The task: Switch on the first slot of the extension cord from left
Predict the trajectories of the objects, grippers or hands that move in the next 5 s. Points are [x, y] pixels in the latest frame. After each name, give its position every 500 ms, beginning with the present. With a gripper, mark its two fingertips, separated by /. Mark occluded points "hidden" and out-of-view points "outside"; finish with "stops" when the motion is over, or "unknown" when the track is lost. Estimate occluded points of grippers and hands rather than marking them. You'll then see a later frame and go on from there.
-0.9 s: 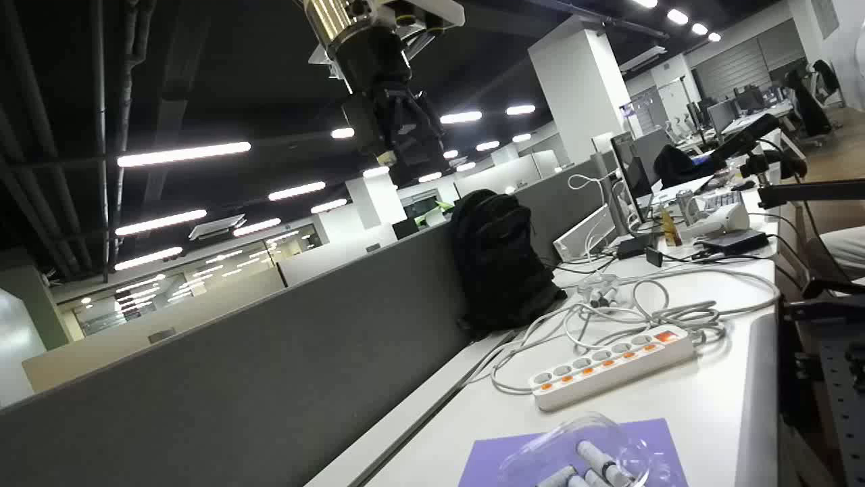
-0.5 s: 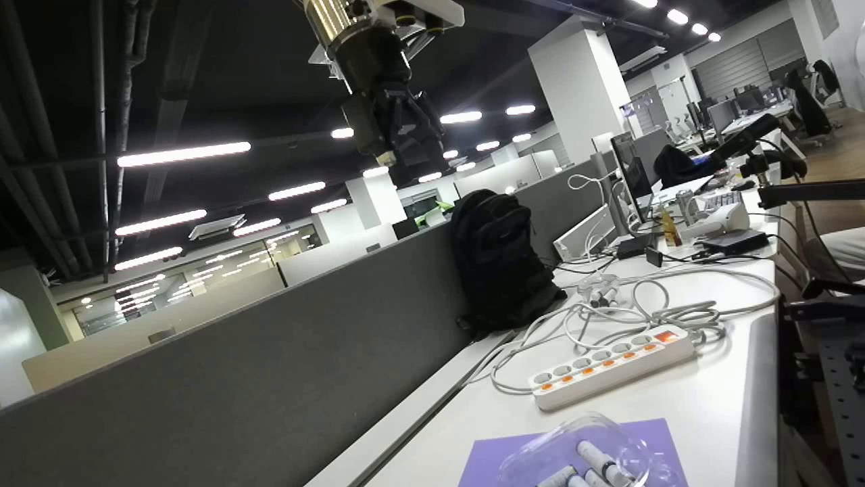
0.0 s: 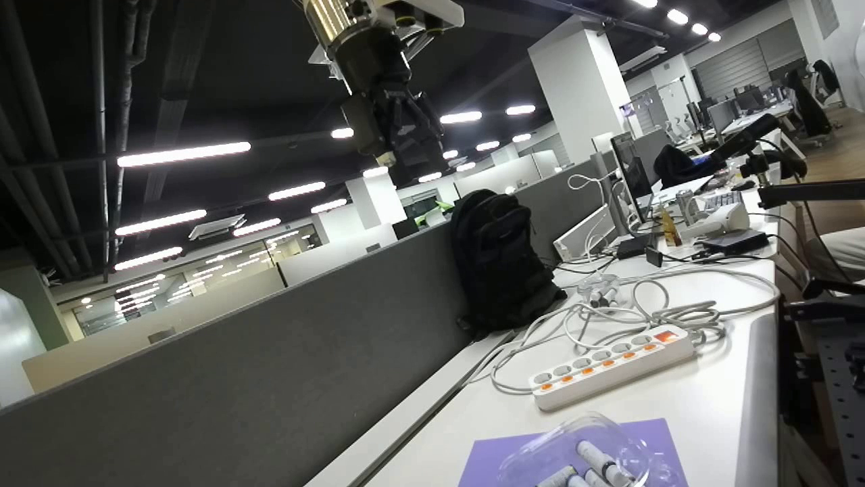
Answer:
black robot gripper: [403, 185]/[443, 169] [370, 211]/[408, 191] [409, 259]/[442, 242] [453, 309]/[482, 296] [475, 335]/[497, 326] [478, 340]/[490, 335] [485, 348]/[492, 346] [498, 362]/[505, 360] [511, 372]/[517, 369] [519, 373]/[526, 370] [528, 374]/[535, 371]

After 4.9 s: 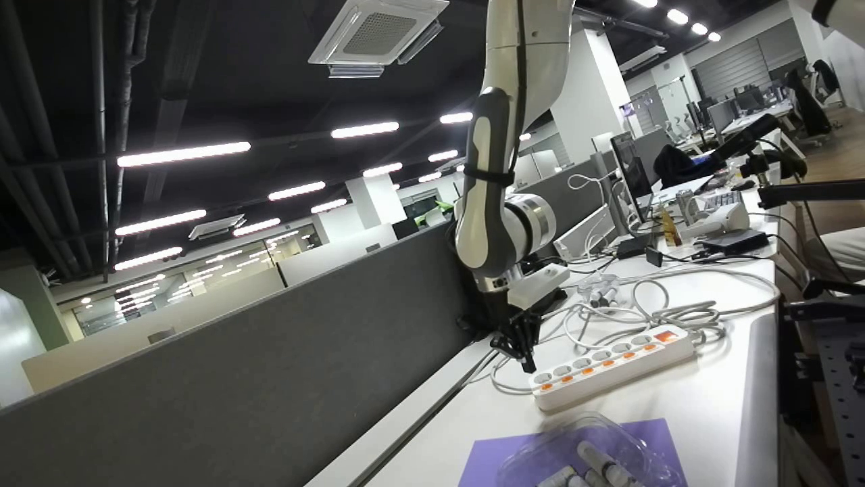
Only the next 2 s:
black robot gripper: [527, 373]/[534, 371] [533, 378]/[540, 376] [538, 384]/[545, 381] stops

